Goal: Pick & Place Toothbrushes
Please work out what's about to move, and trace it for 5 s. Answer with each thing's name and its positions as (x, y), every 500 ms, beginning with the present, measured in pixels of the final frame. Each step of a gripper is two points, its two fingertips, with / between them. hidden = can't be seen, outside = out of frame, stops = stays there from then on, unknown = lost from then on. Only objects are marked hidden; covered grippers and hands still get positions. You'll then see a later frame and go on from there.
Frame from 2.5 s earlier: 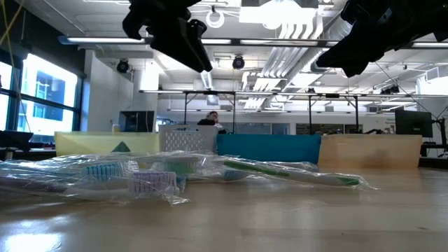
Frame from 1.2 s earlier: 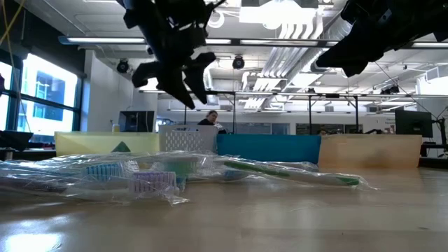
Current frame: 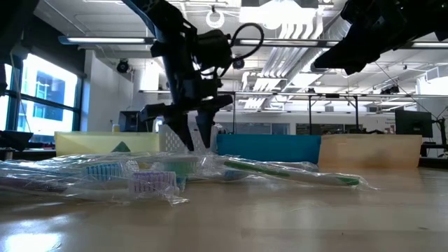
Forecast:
wrapped purple toothbrush: (192, 165) (192, 165) (192, 165) (192, 165) (224, 150) (256, 108) (278, 70) (286, 57) (290, 51) (294, 46) (294, 44)
robot's left gripper: (206, 148)/(192, 152) (204, 158)/(189, 161) (197, 167)/(182, 170) (193, 167)/(187, 168) (210, 162)/(210, 162) (254, 110)/(254, 110) (280, 68)/(280, 68) (288, 55)/(288, 55) (292, 49)/(292, 49) stops
robot's right gripper: (315, 63)/(314, 65) (315, 63)/(314, 65) (316, 64)/(315, 66) (316, 64)/(315, 66) (316, 64)/(315, 66) (318, 62)/(316, 64) (336, 42)/(332, 46) (316, 39)/(314, 41) (311, 46)/(311, 48) (310, 48)/(310, 50) (308, 49)/(309, 54)

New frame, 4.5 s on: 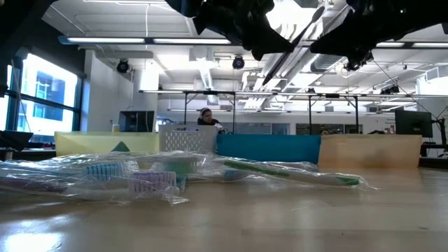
wrapped purple toothbrush: (294, 46) (294, 44) (292, 46) (294, 46) (295, 47) (296, 49) (299, 52) (304, 56) (308, 49) (323, 65) (341, 93)
robot's left gripper: (292, 49)/(292, 49) (292, 46)/(292, 45) (290, 49)/(290, 49) (292, 48)/(292, 48) (292, 51)/(292, 51) (294, 54)/(293, 48) (294, 52)/(295, 47) (265, 37)/(264, 34) (197, 17)/(192, 13) (155, 4)/(147, 0) (153, 10)/(144, 6)
robot's right gripper: (310, 48)/(310, 50) (308, 49)/(309, 54) (300, 37)/(300, 46) (299, 26)/(298, 31) (299, 33)/(299, 33) (299, 36)/(299, 36) (299, 37)/(299, 38) (305, 48)/(306, 49) (309, 41)/(309, 41) (318, 54)/(319, 55) (341, 80)/(342, 80)

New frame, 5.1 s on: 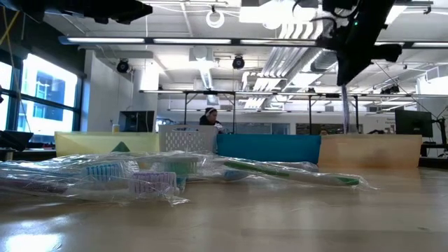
wrapped purple toothbrush: (344, 99) (343, 128) (348, 147) (354, 160) stops
robot's right gripper: (341, 86)/(342, 86) (339, 119)/(340, 119) (341, 127)/(351, 126) (316, 85)/(321, 89) (307, 57)/(307, 57) (293, 39)/(293, 39) (272, 36)/(272, 36) (272, 40)/(272, 40) (261, 49)/(261, 49) (257, 67)/(257, 67) (270, 80)/(267, 83)

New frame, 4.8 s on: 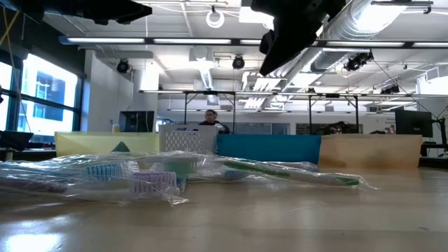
wrapped blue toothbrush: (251, 165) (251, 165) (251, 165) (251, 165) (250, 147) (247, 103) (248, 48) (250, 41) (253, 53) (258, 70) (260, 91)
robot's left gripper: (152, 11)/(143, 9) (152, 13)/(143, 10) (152, 15)/(142, 13) (150, 21)/(140, 19) stops
robot's right gripper: (263, 74)/(263, 74) (283, 112)/(273, 116) (273, 163)/(264, 162) (273, 174)/(267, 172) (280, 176)/(279, 176) (283, 131)/(283, 131) (273, 58)/(273, 58) (277, 55)/(277, 55) (271, 64)/(271, 65) (275, 82)/(275, 82) (273, 95)/(273, 95)

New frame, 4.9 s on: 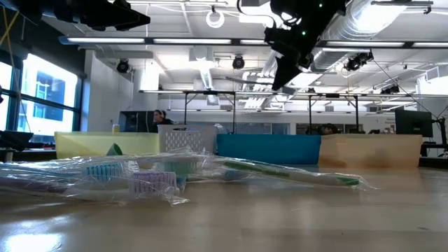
wrapped blue toothbrush: (260, 83) (263, 124) (270, 148) hidden hidden hidden hidden hidden hidden hidden hidden
robot's right gripper: (275, 90)/(275, 90) (277, 125)/(277, 125) (282, 145)/(282, 145) (278, 145)/(280, 143) (270, 115)/(271, 114) (259, 95)/(259, 96) (246, 72)/(245, 74) (248, 55)/(248, 58) (261, 24)/(258, 31) (261, 16)/(261, 17) (273, 88)/(273, 89)

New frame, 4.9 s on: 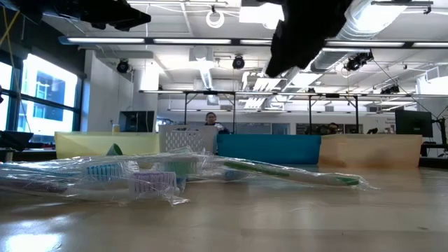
wrapped green toothbrush: (270, 171) (270, 171) (272, 171) (274, 172) (268, 173) (276, 156) (266, 86) (251, 39) (237, 36) (226, 19) (223, 12)
robot's left gripper: (151, 19)/(141, 15) (151, 19)/(141, 15) (151, 19)/(141, 15) (150, 21)/(140, 17) (150, 22)/(140, 18) (150, 21)/(140, 17) (150, 21)/(140, 17) (152, 22)/(143, 18) (164, 27)/(163, 23) (181, 10)/(182, 5) (193, 4)/outside
robot's right gripper: (272, 75)/(271, 75) (289, 130)/(283, 136) (280, 158)/(275, 159) (292, 185)/(285, 184) (287, 182)/(285, 182) (301, 174)/(300, 174) (284, 75)/(284, 76) (267, 49)/(267, 49) (247, 47)/(247, 47) (228, 23)/(228, 23) (223, 11)/(223, 12)

